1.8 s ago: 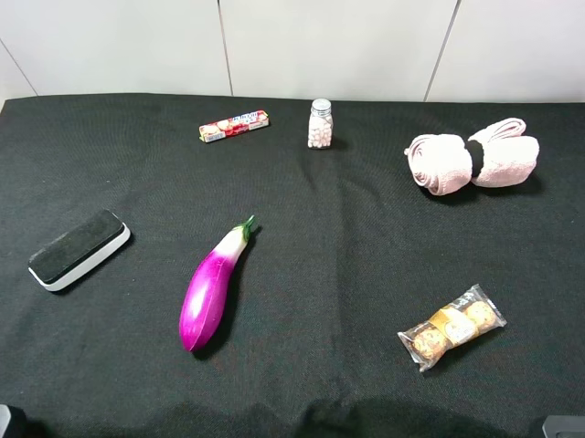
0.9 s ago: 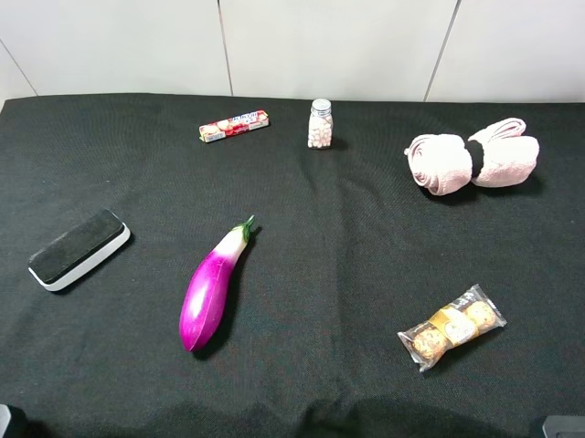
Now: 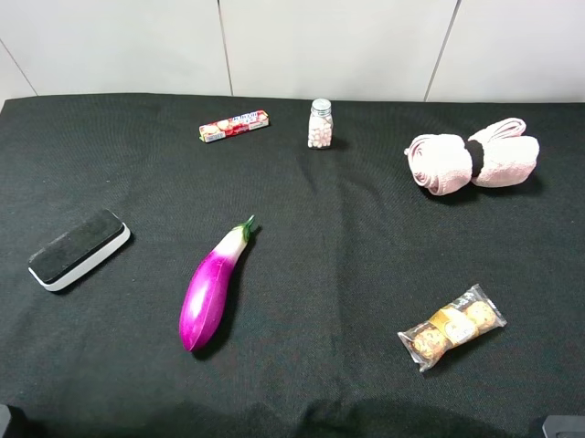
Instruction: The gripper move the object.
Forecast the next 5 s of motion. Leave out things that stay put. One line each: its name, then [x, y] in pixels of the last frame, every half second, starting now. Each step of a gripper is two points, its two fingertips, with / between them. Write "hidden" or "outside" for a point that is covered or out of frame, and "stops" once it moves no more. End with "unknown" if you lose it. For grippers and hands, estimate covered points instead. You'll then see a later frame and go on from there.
black robot gripper: outside outside [7, 233]/[3, 225] [28, 241]/[22, 232] [56, 247]/[44, 231] [85, 253]/[64, 229] [101, 259]/[71, 228] [106, 266]/[74, 234] [106, 266]/[76, 237] [104, 265]/[78, 240] [101, 256]/[75, 231]

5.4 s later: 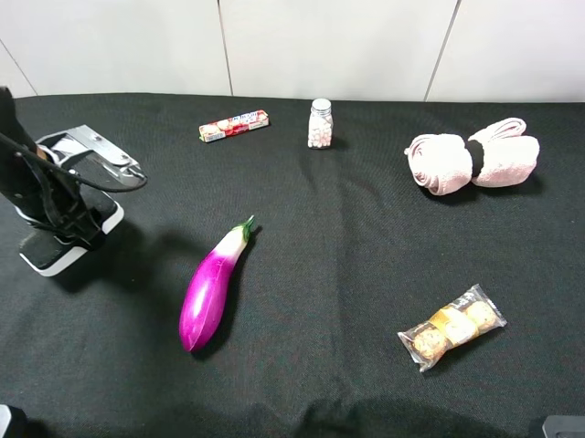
black and white board eraser: [71, 232] [50, 225] [53, 194] [82, 162] [120, 140] [199, 131] [274, 141] [335, 178] [379, 217] [404, 250] [409, 270]
black robot gripper: [97, 245]/[69, 219] [84, 238]/[52, 209] [91, 205]/[59, 176] [119, 172]/[88, 144] [154, 153]/[125, 123] [226, 147]/[201, 116] [299, 159]/[277, 129] [359, 197]/[338, 167] [404, 236]/[383, 206] [429, 269]/[409, 240] [433, 290]/[413, 260]

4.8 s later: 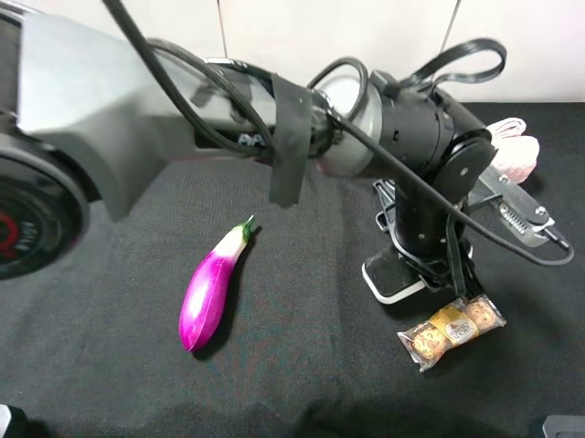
black and white board eraser: [409, 267] [409, 274] [413, 273] [418, 274] stops
black robot gripper: [433, 287]/[413, 257] [433, 294]/[413, 264] [437, 293]/[416, 263] [443, 299]/[408, 257] [446, 299]/[408, 254] [453, 289]/[415, 244] [448, 254]/[419, 219] [423, 214]/[412, 197] [364, 196]/[357, 186] [298, 186]/[292, 177] [198, 165]/[191, 153]

